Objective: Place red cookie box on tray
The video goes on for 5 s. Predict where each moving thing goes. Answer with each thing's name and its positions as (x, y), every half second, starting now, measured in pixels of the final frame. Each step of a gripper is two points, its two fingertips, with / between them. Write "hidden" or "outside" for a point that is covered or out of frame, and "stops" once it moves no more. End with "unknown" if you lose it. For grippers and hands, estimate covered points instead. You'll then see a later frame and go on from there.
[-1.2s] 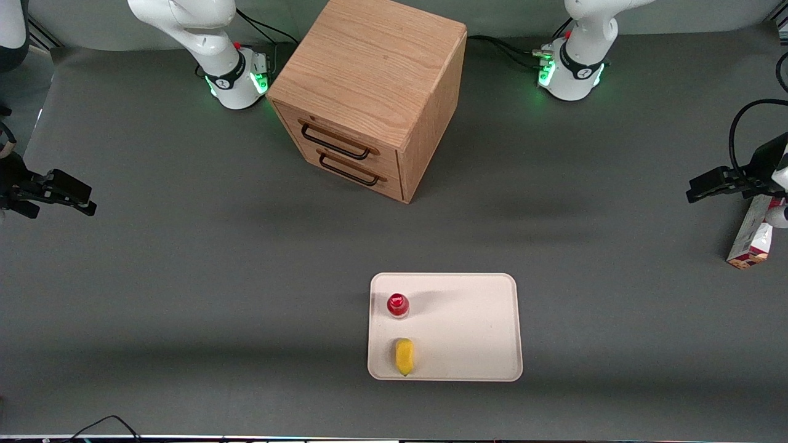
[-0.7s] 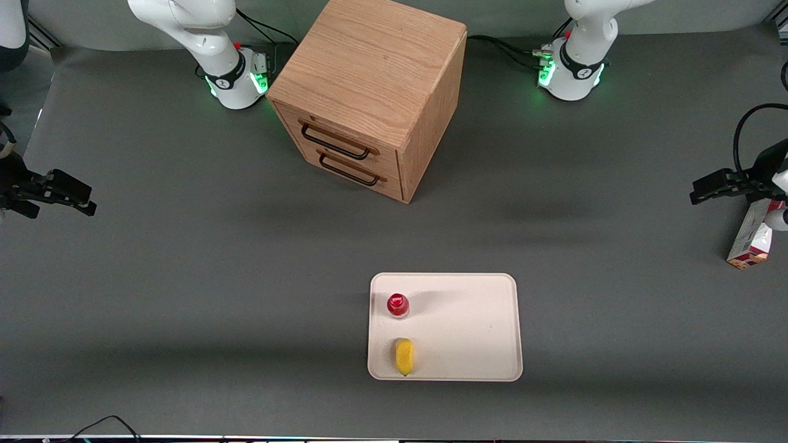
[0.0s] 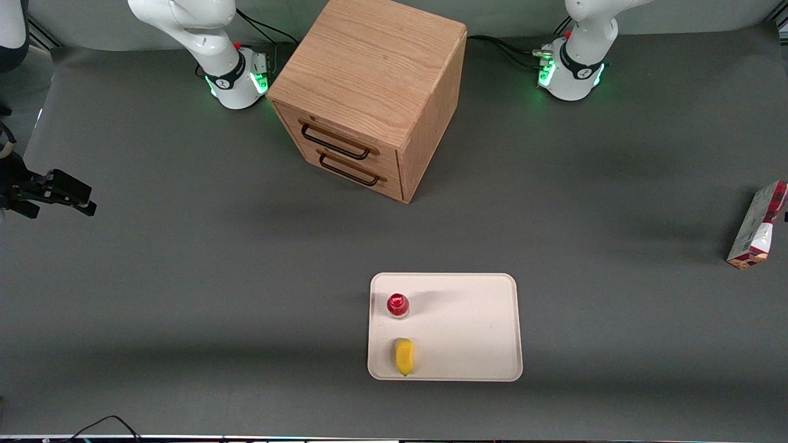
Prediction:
red cookie box: (757, 225) (757, 225) (757, 225) (758, 226) (763, 232) (763, 253) (699, 276) (587, 287) (516, 311) (511, 319) (506, 326)
gripper: outside outside (761, 209)/outside (757, 217)/(778, 228) (766, 227)/(768, 228) (772, 251)/(774, 251) (701, 279)/(704, 279) (580, 285)/(582, 285) (512, 310)/(514, 309) (502, 324)/(504, 323) (501, 329)/(522, 327)

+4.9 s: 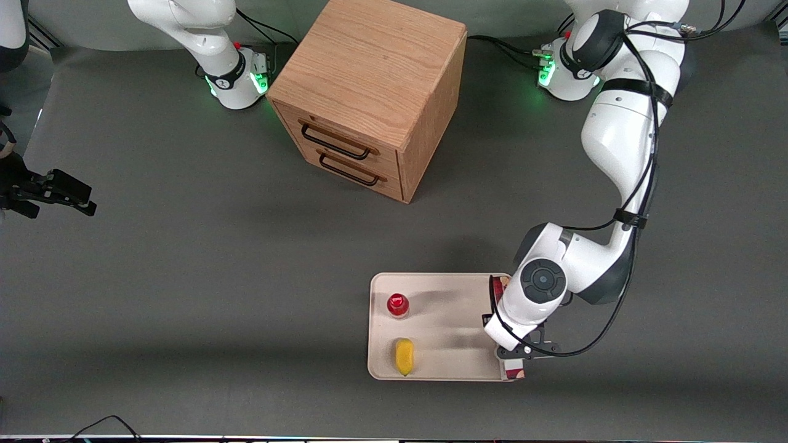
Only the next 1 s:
gripper: (500, 328)/(516, 327) (540, 324)/(580, 319) (634, 289)/(682, 288)

